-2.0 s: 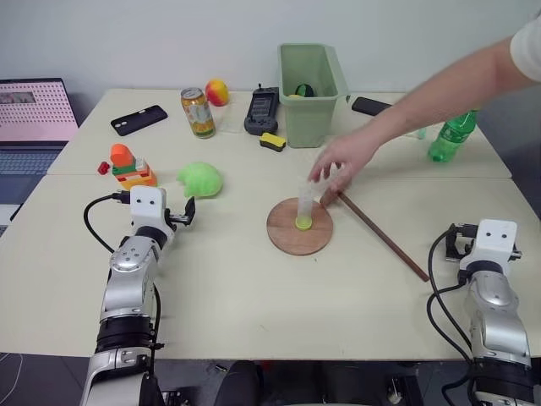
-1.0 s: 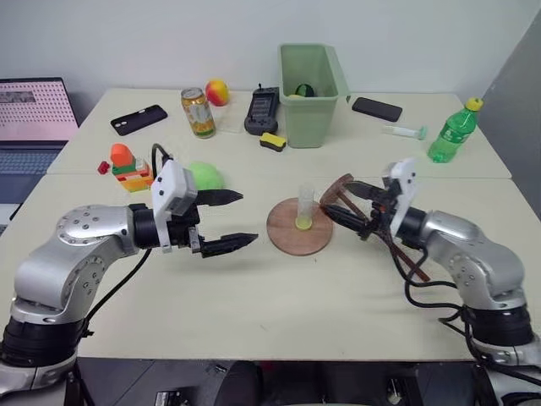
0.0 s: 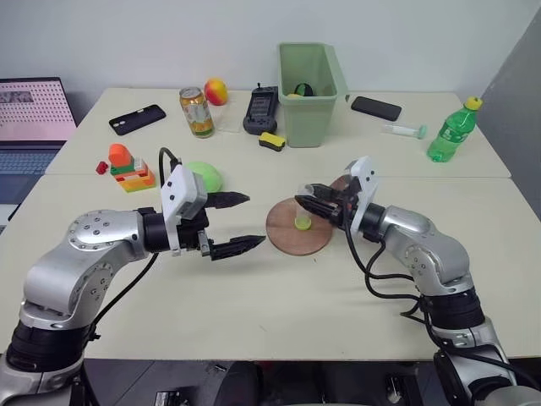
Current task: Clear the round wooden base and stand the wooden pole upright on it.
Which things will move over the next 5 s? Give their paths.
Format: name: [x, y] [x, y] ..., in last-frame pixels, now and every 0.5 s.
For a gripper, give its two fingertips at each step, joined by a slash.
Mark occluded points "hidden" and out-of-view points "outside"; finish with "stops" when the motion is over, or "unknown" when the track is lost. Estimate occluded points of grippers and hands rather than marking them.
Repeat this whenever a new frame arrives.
clear tube with yellow-green cap: [304, 207] [402, 134] [453, 166] [461, 182] [461, 182] [470, 182] [470, 182] [462, 180] stops
wooden pole with disc top: [369, 221] [371, 221] [363, 218] [363, 217] [363, 217] [367, 219] [365, 220] [339, 150] [272, 135] [274, 140] [276, 140]
left gripper: [250, 198]/[266, 238] [257, 194]/[272, 233] [269, 190]/[283, 230] [273, 191]/[287, 232] [260, 192]/[276, 231] [256, 204]/[274, 243] [254, 202]/[272, 241] [243, 210]/[263, 248] [234, 244]/[262, 276] [225, 242]/[255, 271] [226, 233]/[255, 263]
right gripper: [294, 197]/[307, 185] [409, 105]/[420, 100] [456, 148]/[466, 144] [455, 156]/[490, 156] [361, 153]/[395, 133] [339, 218]/[360, 198] [344, 220]/[355, 210] [322, 150]/[332, 144] [260, 133]/[271, 129] [261, 138]/[273, 134] [263, 137]/[276, 133]

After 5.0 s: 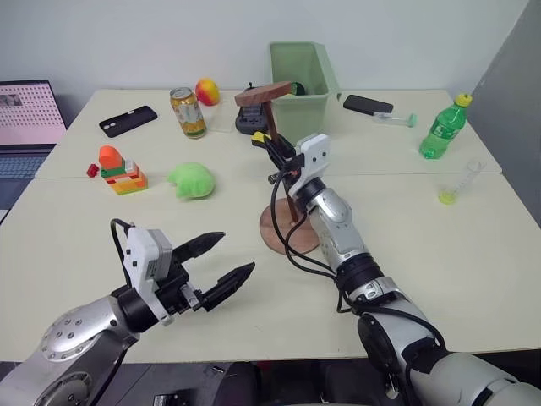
clear tube with yellow-green cap: [461, 182] [461, 182] [461, 182] [461, 182] [461, 182] [462, 183] [463, 185] [468, 188] [472, 194] [471, 201] [467, 204]
wooden pole with disc top: [276, 140] [273, 140] [267, 141] [273, 143] [276, 143] [280, 145] [284, 147] [295, 150] [314, 158] [327, 169] [329, 175]
round wooden base: [292, 227] [292, 227] [292, 227] [292, 227] [292, 227] [294, 229] [297, 233] [305, 238] [313, 243] [316, 246] [315, 248]
left gripper: [226, 233]/[255, 263] [225, 234]/[255, 264] [225, 232]/[255, 262] [227, 231]/[256, 261] [227, 229]/[257, 260] [229, 229]/[258, 259] [230, 228]/[260, 258] [230, 226]/[260, 256] [233, 226]/[261, 256] [235, 227]/[262, 258] [237, 229]/[262, 261]
right gripper: [263, 137]/[276, 133] [261, 137]/[273, 133] [254, 141]/[266, 137] [260, 142]/[274, 138] [264, 141]/[276, 137] [268, 145]/[281, 140] [273, 149]/[286, 145] [283, 154]/[296, 150] [299, 166]/[310, 161] [309, 180]/[318, 175] [310, 187]/[318, 182]

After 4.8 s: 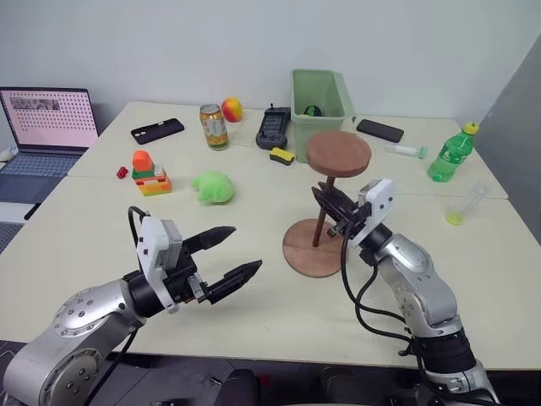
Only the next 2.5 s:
clear tube with yellow-green cap: [467, 204] [466, 205] [467, 206] [474, 201] [480, 195] [481, 192]
wooden pole with disc top: [330, 174] [326, 176] [324, 177] [338, 172] [341, 166] [335, 164]
left gripper: [237, 228]/[263, 261] [237, 229]/[262, 262] [237, 225]/[262, 259] [238, 217]/[263, 252] [238, 211]/[261, 246] [237, 208]/[259, 244]
right gripper: [311, 187]/[320, 182] [308, 188]/[316, 182] [306, 189]/[314, 184] [311, 207]/[320, 199] [317, 225]/[332, 208] [320, 231]/[340, 207]

